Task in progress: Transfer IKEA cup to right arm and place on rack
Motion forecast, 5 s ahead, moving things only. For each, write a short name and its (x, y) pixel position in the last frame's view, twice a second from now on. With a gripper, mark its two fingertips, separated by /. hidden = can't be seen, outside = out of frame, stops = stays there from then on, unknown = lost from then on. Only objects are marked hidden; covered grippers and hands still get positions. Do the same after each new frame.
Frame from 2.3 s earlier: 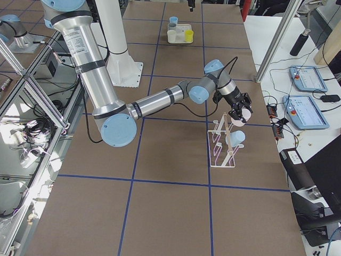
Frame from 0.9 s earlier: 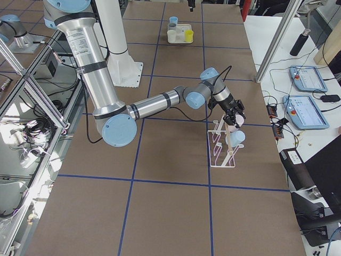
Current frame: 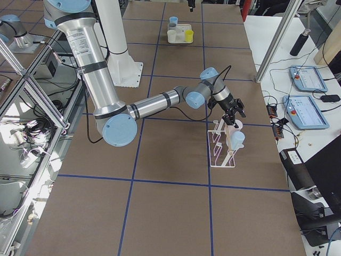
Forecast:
yellow cup: (189, 36) (189, 36) (189, 36) (189, 36) (189, 36) (189, 36) (189, 36) (188, 36) (188, 35) (190, 28) (191, 28)
robot's left gripper: (194, 7)/(192, 11) (194, 7)/(192, 11) (194, 7)/(192, 11) (193, 8)/(191, 12) (193, 12)/(191, 16) (191, 22)/(191, 26) (190, 27)/(190, 30) (189, 30)/(189, 30) (189, 30)/(189, 30) (190, 22)/(190, 23) (194, 19)/(194, 19)
robot's right gripper: (238, 128)/(243, 118) (238, 121)/(246, 109) (230, 105)/(242, 93) (212, 87)/(226, 84) (200, 78)/(212, 80) (194, 74)/(205, 78) (193, 74)/(204, 78) (193, 74)/(204, 79) (193, 75)/(204, 79) (191, 73)/(202, 77) (185, 69)/(196, 73)

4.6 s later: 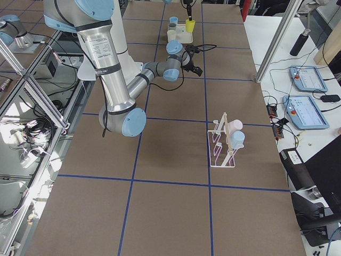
yellow cup: (190, 26) (191, 28) (192, 31) (190, 38) (187, 45) (185, 50) (184, 52) (184, 53) (185, 55) (189, 59) (193, 63)
robot's left gripper: (191, 20)/(191, 20) (194, 19)/(194, 19) (194, 23)/(194, 22) (188, 36)/(189, 36) (187, 43)/(187, 43) (185, 46)/(185, 46) (184, 49)/(184, 49) (184, 50)/(184, 50) (184, 50)/(184, 50) (183, 48)/(186, 46) (189, 42)/(193, 41)
robot's right gripper: (189, 71)/(200, 75) (184, 69)/(195, 72) (182, 64)/(193, 68) (179, 61)/(191, 65) (178, 58)/(189, 62) (177, 57)/(188, 60) (176, 56)/(188, 60) (177, 56)/(187, 59) (178, 56)/(186, 58) (178, 56)/(186, 59) (184, 64)/(192, 66)

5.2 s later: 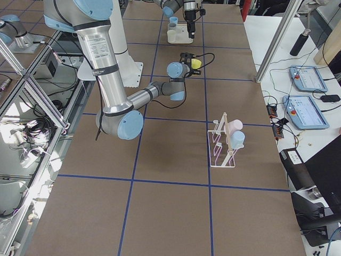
yellow cup: (195, 65) (213, 78) (232, 96) (244, 106) (247, 104) (255, 101) (261, 110) (255, 129) (251, 135) (246, 141) (245, 144)
robot's left gripper: (191, 38)/(193, 38) (192, 20)/(191, 23) (194, 13)/(192, 17) stops
robot's right gripper: (189, 70)/(198, 71) (207, 83)/(217, 82) (229, 99)/(240, 94) (243, 114)/(254, 105) (243, 109)/(255, 102) (252, 105)/(264, 99) (263, 115)/(272, 104) (256, 136)/(262, 124) (246, 142)/(251, 131) (246, 147)/(251, 136) (249, 151)/(254, 140)

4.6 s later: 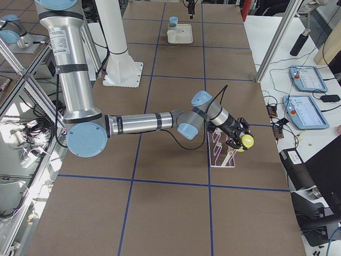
yellow cup: (245, 143) (246, 144) (247, 145) (248, 146) (247, 146) (246, 146) (245, 147) (244, 148) (243, 149) (241, 150) (240, 151)

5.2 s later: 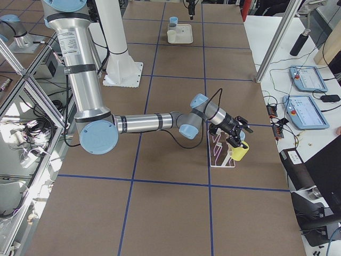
robot's left gripper: (194, 15)/(192, 19) (194, 15)/(192, 19) (194, 14)/(192, 18) (194, 9)/(192, 14) (190, 6)/(186, 12) (184, 8)/(180, 13) (180, 8)/(177, 13) (178, 9)/(176, 13) (178, 10)/(176, 14) (177, 13)/(174, 16) (177, 15)/(175, 17)
robot's right gripper: (247, 148)/(252, 133) (247, 136)/(253, 120) (233, 131)/(246, 119) (215, 117)/(230, 116) (201, 103)/(214, 110) (191, 99)/(203, 108) (185, 102)/(197, 109) (183, 106)/(195, 112) stops

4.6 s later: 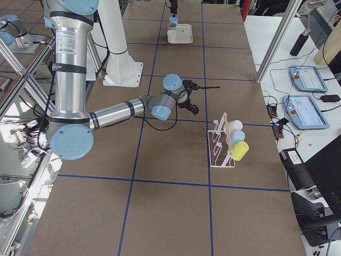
light blue cup: (174, 22) (173, 22) (173, 22) (173, 22) (173, 19) (182, 13) (191, 7) (193, 10) (192, 17) (190, 25) (187, 33)
robot's left gripper: (176, 14)/(174, 16) (177, 15)/(175, 17) (175, 17)/(174, 18) (174, 17)/(174, 17) (175, 15)/(175, 15) (180, 9)/(180, 9) outside (194, 3)/(194, 3) (189, 12)/(189, 12) (188, 20)/(188, 20) (189, 33)/(189, 33)
robot's right gripper: (182, 108)/(195, 113) (182, 108)/(195, 113) (182, 108)/(195, 113) (182, 107)/(195, 113) (183, 104)/(196, 109) (184, 99)/(197, 104) (183, 89)/(195, 94) (180, 75)/(193, 79) (174, 62)/(186, 66) (170, 55)/(182, 58) (169, 53)/(181, 55)

